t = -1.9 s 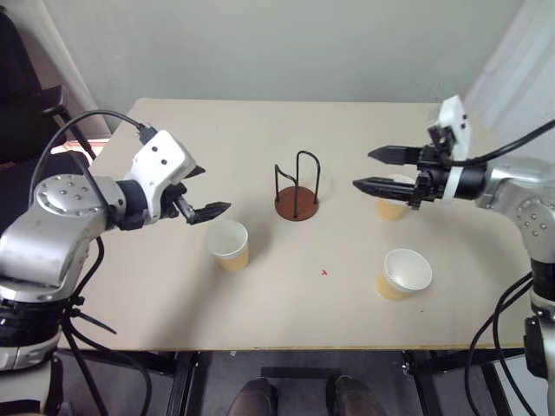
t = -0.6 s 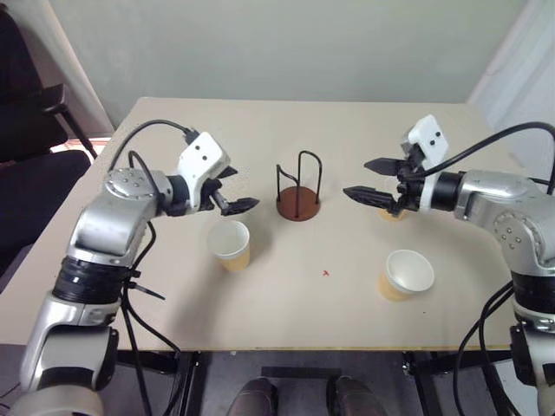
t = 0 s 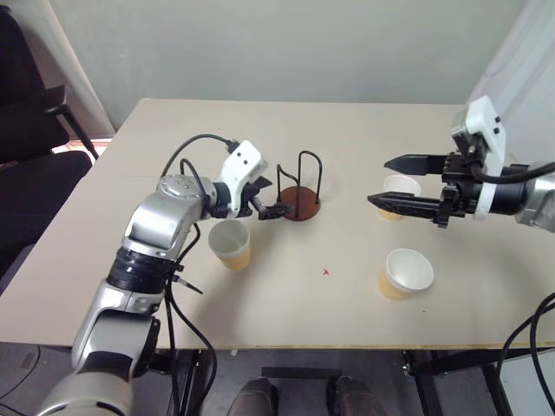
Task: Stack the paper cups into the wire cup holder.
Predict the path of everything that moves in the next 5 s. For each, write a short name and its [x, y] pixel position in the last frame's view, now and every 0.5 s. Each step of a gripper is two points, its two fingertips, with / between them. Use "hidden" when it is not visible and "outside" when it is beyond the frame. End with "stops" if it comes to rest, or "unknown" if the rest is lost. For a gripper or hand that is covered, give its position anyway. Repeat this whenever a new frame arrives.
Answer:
wire cup holder with wooden base: [298, 191] [298, 191] [298, 191] [316, 217] [333, 243] [343, 259] [343, 259] [341, 259] stops
left gripper: [292, 208]/[273, 183] [308, 209]/[289, 185] [306, 200]/[301, 195] [318, 226]/[314, 220] [329, 251]/[326, 244] [330, 278]/[331, 257] [316, 254]/[316, 215] [280, 190]/[268, 152] [279, 200]/[265, 162] [273, 203]/[257, 165] [269, 199]/[251, 161]
right gripper: [367, 198]/[383, 165] [365, 195]/[383, 162] [363, 198]/[381, 164] [380, 209]/[397, 172] [397, 220]/[414, 181] [404, 227]/[421, 186] [397, 214]/[414, 176] [388, 207]/[401, 174] [390, 217]/[397, 187] [387, 217]/[393, 193] [386, 210]/[394, 198]

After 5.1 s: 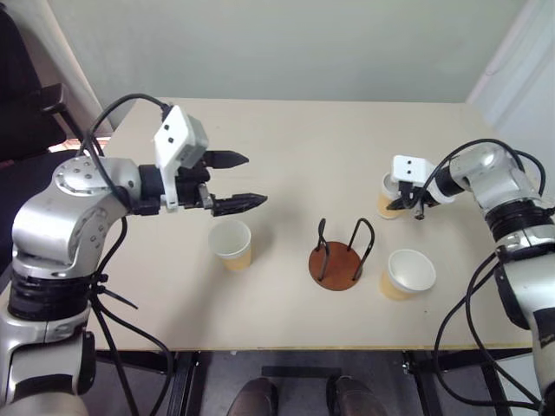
yellow and white paper cup: [396, 195] [401, 166] [374, 178] [357, 201] [349, 225] [342, 247] stops
left gripper: [268, 198]/[250, 160] [276, 184]/[258, 145] [287, 194]/[275, 152] [291, 197]/[282, 154] [289, 198]/[279, 155] [287, 200]/[277, 158] [278, 196]/[267, 154] [268, 189]/[255, 149] [227, 240]/[229, 196] [203, 267]/[217, 222] [218, 261]/[232, 223]
right gripper: [386, 208]/[395, 198] [390, 184]/[408, 166] [367, 202]/[383, 180] [353, 227]/[365, 205] [350, 243]/[351, 218] [349, 258]/[335, 230] [361, 226]/[358, 185] [378, 183]/[392, 140] [374, 215]/[380, 169] [353, 228]/[354, 179] [351, 244]/[350, 192]

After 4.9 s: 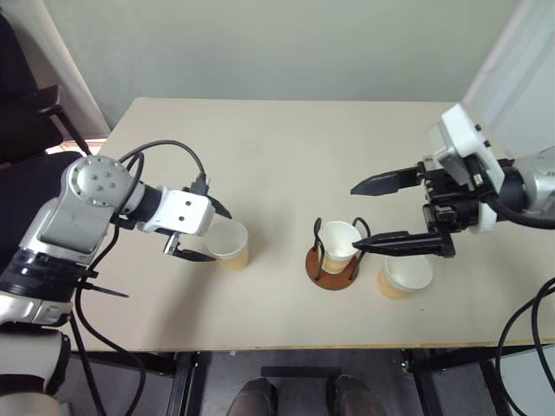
yellow and white paper cup: [230, 244] [230, 244] [240, 241] [277, 196] [329, 188] [347, 194] [349, 202] [347, 204] [345, 211] [344, 219] [343, 232]
left gripper: [217, 259]/[232, 218] [223, 267]/[232, 242] [238, 262]/[238, 251] [275, 218]/[269, 203] [324, 209]/[318, 190] [340, 215]/[336, 195] [341, 222]/[337, 203] [339, 224]/[335, 206] [336, 230]/[333, 212] [336, 237]/[334, 221] [317, 220]/[323, 189]
right gripper: [351, 244]/[350, 192] [351, 242]/[351, 191] [353, 242]/[354, 193] [377, 254]/[377, 209] [397, 257]/[397, 211] [400, 259]/[400, 211] [405, 256]/[406, 206] [409, 242]/[411, 189] [408, 242]/[410, 190] [407, 245]/[408, 194] [406, 254]/[413, 206]

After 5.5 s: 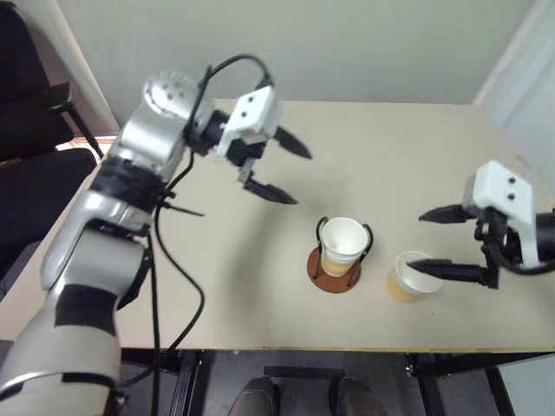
yellow and white paper cup: [414, 276] [417, 277] [418, 279] [410, 263] [399, 224] [388, 193] [381, 194] [362, 202] [354, 212] [353, 219] [353, 226]
left gripper: [297, 203]/[312, 158] [278, 212]/[289, 170] [273, 210]/[282, 169] [268, 210]/[275, 166] [264, 203]/[270, 159] [263, 193]/[266, 149] [268, 163]/[266, 118] [272, 155]/[269, 110] [275, 156]/[272, 110] [276, 158]/[274, 110] [277, 163]/[276, 115]
right gripper: [406, 263]/[418, 218] [410, 291]/[417, 256] [408, 301]/[415, 280] [402, 283]/[411, 272] [394, 248]/[404, 234] [386, 219]/[397, 203] [378, 220]/[389, 203] [362, 229]/[372, 211] [357, 237]/[363, 222] [358, 244]/[361, 231] [359, 247]/[359, 234]

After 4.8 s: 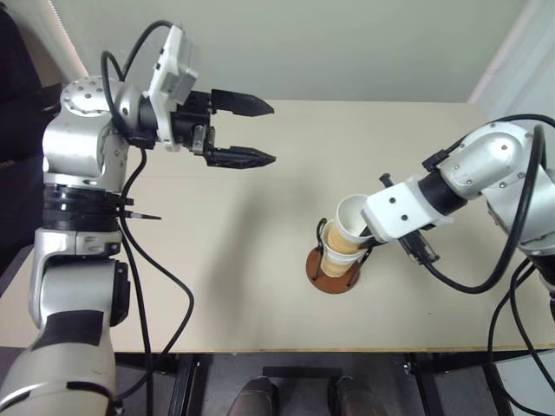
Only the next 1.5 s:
yellow and white paper cup: [353, 224] [352, 229] [351, 236] [349, 242]
left gripper: [277, 159]/[275, 111] [278, 168]/[278, 121] [280, 177]/[282, 130] [282, 186]/[285, 139]
right gripper: [358, 248]/[360, 236] [360, 242]/[358, 225] [361, 234]/[356, 210] [363, 226]/[355, 195]

